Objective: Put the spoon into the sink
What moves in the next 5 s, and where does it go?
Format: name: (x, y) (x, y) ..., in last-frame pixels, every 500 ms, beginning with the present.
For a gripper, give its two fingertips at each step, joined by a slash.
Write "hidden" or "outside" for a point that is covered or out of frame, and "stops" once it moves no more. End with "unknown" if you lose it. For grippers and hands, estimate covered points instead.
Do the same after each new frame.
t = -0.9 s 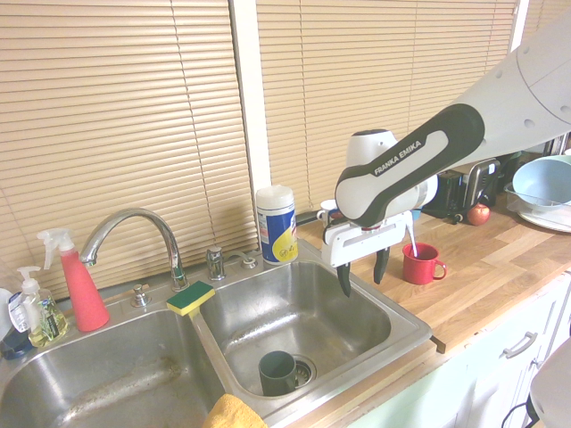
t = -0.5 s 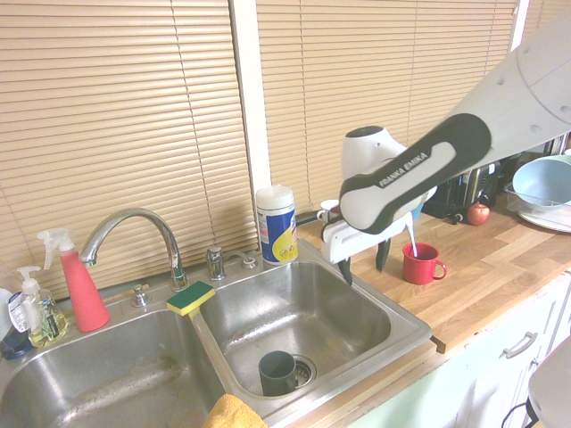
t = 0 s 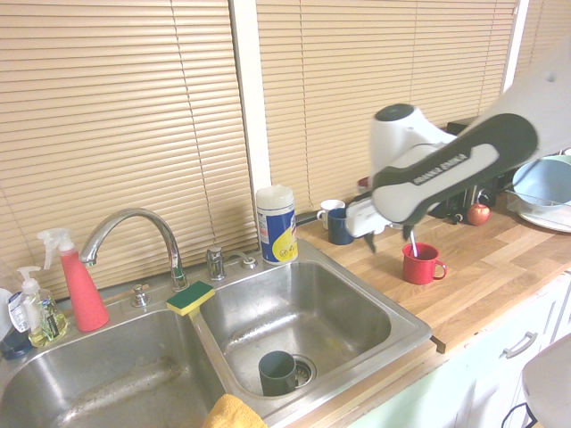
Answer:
metal spoon: (414, 249) (414, 249) (414, 249) (414, 249) (414, 249) (415, 250) (414, 242) (392, 217) (349, 232) (320, 287) (321, 318)
robot gripper: (374, 251)/(405, 240) (406, 241)/(438, 232) (403, 240)/(436, 233) (403, 241)/(424, 236) (406, 241)/(414, 239) (410, 241)/(414, 239) (409, 233)/(414, 231) (390, 204)/(395, 202) (345, 221)/(351, 219) (313, 280)/(319, 277) (314, 311)/(319, 309)

